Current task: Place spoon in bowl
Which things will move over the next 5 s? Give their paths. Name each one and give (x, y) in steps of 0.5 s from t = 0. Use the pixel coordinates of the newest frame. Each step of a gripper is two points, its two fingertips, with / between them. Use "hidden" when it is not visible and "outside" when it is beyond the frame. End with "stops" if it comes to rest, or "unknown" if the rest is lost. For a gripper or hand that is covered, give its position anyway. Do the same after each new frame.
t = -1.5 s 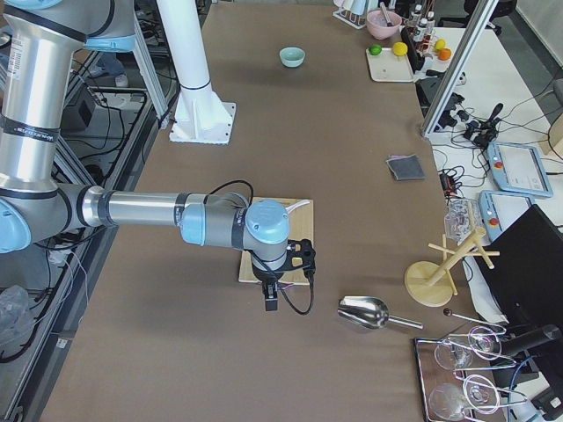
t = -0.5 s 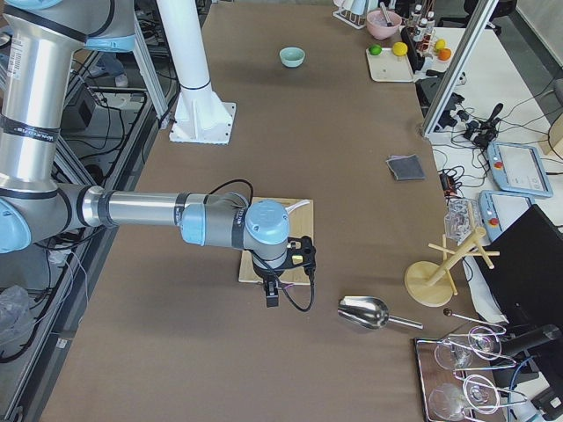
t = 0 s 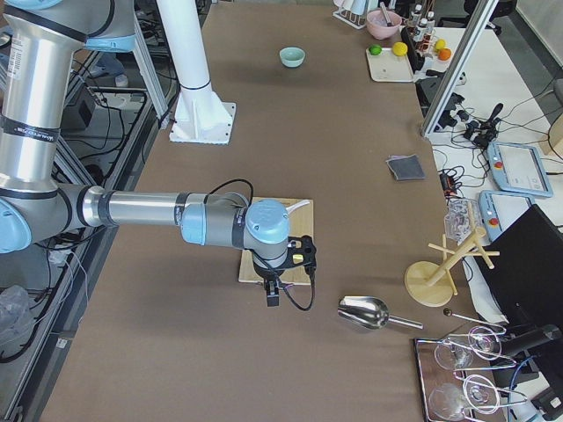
robot's left gripper: outside outside outside outside outside (299, 11)/(297, 17) (301, 26)/(297, 33) (300, 40)/(295, 47) (299, 48)/(295, 53) (297, 53)/(297, 53) (300, 56)/(300, 56)
robot's right gripper: (270, 267)/(272, 299) (270, 267)/(273, 298) (271, 264)/(274, 295) (273, 252)/(278, 283) (277, 238)/(284, 268) (279, 226)/(288, 253) (280, 213)/(289, 238) (280, 206)/(291, 230) (279, 205)/(290, 228) (280, 204)/(290, 227) (286, 195)/(296, 216)

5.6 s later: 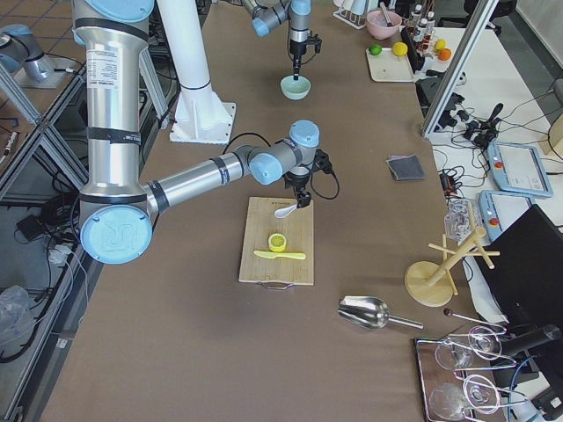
white spoon: (289, 209) (289, 209) (289, 209) (289, 209) (289, 209) (289, 209) (289, 209) (292, 201) (296, 186) (300, 171) (298, 142)
light green bowl: (296, 87) (292, 102) (289, 115) (289, 118) stops
robot's left gripper: (296, 80)/(296, 80) (289, 98)/(289, 99) (290, 107)/(290, 107) (289, 109)/(289, 110) (289, 110)/(289, 110) (289, 110)/(289, 111) (288, 111)/(288, 111) (288, 111)/(288, 112) (288, 102)/(287, 110) (292, 79)/(290, 88) (300, 62)/(297, 71)
robot's right gripper: (288, 189)/(299, 206) (292, 190)/(302, 206) (296, 192)/(305, 206) (296, 198)/(304, 210) (294, 199)/(302, 211) (294, 201)/(300, 209) (295, 204)/(298, 208) (295, 204)/(297, 208) (298, 197)/(300, 200) (307, 170)/(309, 173) (307, 136)/(308, 139)

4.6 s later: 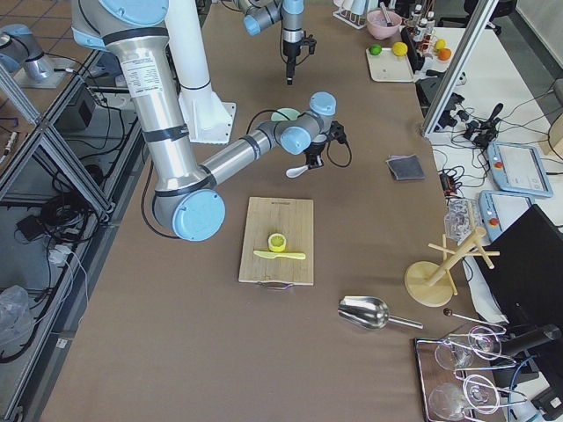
white spoon: (301, 169) (297, 138) (294, 119) (294, 119) (293, 119) stops
robot's left gripper: (293, 76)/(290, 85) (301, 60)/(298, 68) (306, 51)/(302, 59) (307, 51)/(302, 59) (307, 52)/(302, 60) (307, 52)/(303, 60) (307, 51)/(303, 59) (315, 37)/(310, 46) (319, 11)/(312, 19) outside/(305, 4) outside
robot's right gripper: (308, 166)/(310, 169) (306, 132)/(307, 135) (300, 115)/(300, 118) (299, 114)/(298, 117) (299, 114)/(298, 117) (298, 115)/(297, 118) (299, 106)/(292, 121) (301, 127)/(297, 145) (304, 169)/(306, 190) (301, 223)/(307, 249) (299, 251)/(306, 279)

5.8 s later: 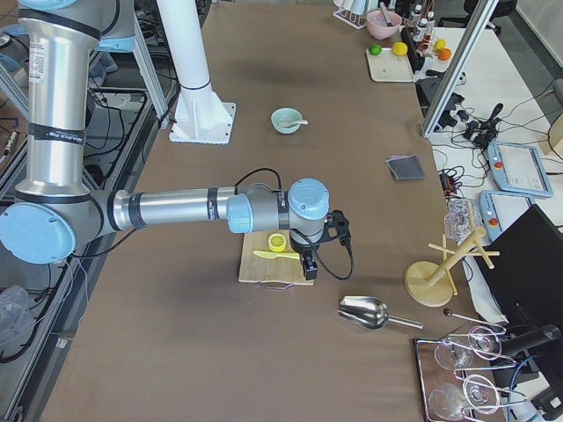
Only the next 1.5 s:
robot's right gripper: (299, 245)/(307, 274) (292, 250)/(299, 279) (290, 256)/(296, 286) (287, 260)/(292, 290)

